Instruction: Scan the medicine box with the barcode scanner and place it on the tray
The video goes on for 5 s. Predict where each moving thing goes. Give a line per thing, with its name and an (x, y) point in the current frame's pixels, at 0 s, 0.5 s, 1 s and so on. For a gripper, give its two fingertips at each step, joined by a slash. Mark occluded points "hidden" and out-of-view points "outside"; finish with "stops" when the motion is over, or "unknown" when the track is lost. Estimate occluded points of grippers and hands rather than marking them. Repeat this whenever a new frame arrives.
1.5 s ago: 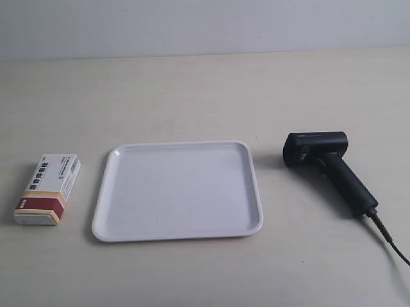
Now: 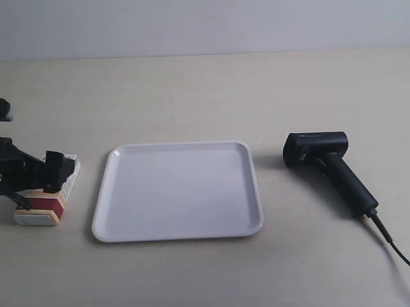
white and red medicine box: (48, 189) (63, 164) (99, 158) (150, 164) (151, 166) (152, 166) (152, 165) (156, 169) (159, 174) stops
black barcode scanner: (330, 168) (330, 168) (329, 167) (327, 166) (337, 143) (330, 144) (322, 146) (318, 154) (314, 162) stops
robot's left gripper: (20, 163)/(74, 168) (49, 173)/(79, 181) (149, 111)/(161, 141) (159, 151)/(163, 181) (161, 151)/(162, 183) (163, 152)/(164, 183) (164, 151)/(165, 183) (164, 145)/(169, 173) (167, 163)/(178, 188) (158, 117)/(184, 162) (70, 65)/(74, 67)
robot's right gripper: outside (404, 133)/(405, 133) (312, 153)/(360, 148) (302, 165)/(338, 156) (317, 146)/(347, 130) (309, 149)/(337, 128) (301, 150)/(328, 130) (296, 151)/(323, 131) (296, 167)/(325, 154) (289, 152)/(340, 140) outside

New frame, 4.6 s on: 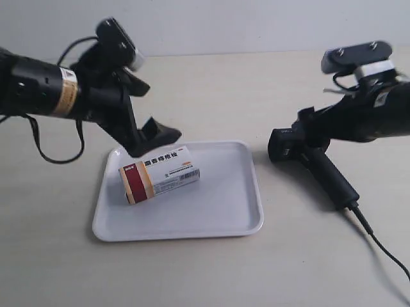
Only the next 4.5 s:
robot's left gripper: (151, 95)/(182, 141) (34, 85)/(36, 86) outside outside outside outside stops
robot's right gripper: (294, 134)/(347, 123) outside outside outside outside outside outside outside outside outside

